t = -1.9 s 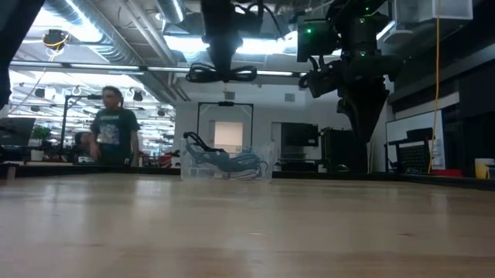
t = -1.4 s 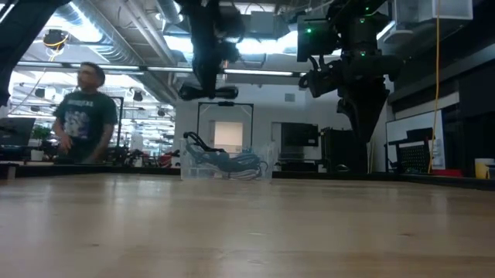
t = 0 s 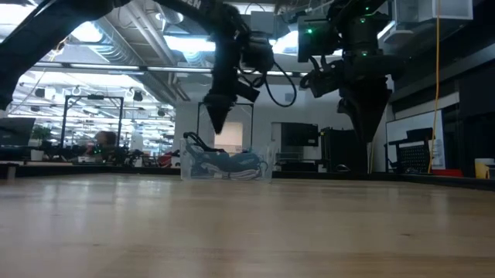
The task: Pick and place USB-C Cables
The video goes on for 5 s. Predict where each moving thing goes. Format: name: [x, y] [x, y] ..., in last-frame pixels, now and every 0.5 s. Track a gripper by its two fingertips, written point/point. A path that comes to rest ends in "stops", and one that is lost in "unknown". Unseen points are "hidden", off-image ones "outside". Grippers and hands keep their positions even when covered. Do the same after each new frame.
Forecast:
robot's left gripper: [219, 131]/[218, 133] [215, 84]/[216, 85] [208, 25]/[209, 22] outside outside [121, 12]/[117, 1] [124, 36]/[119, 26] [123, 37]/[115, 26] [124, 63]/[117, 53] [120, 66]/[112, 57] [119, 67]/[111, 57]
robot's right gripper: [363, 145]/[360, 148] [370, 145]/[369, 148] [409, 91]/[399, 100] outside outside outside outside outside/[453, 6] outside/[453, 16] [471, 6]/[447, 24] [450, 23]/[427, 39]

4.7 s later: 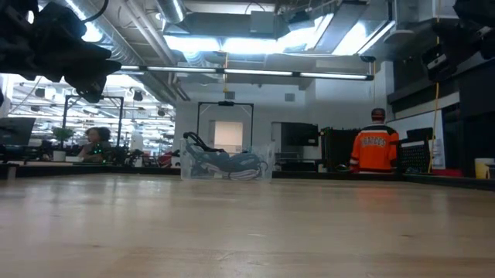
robot's right gripper: [459, 12]/[436, 30] [443, 35]/[422, 50] [438, 44]/[420, 61] stops

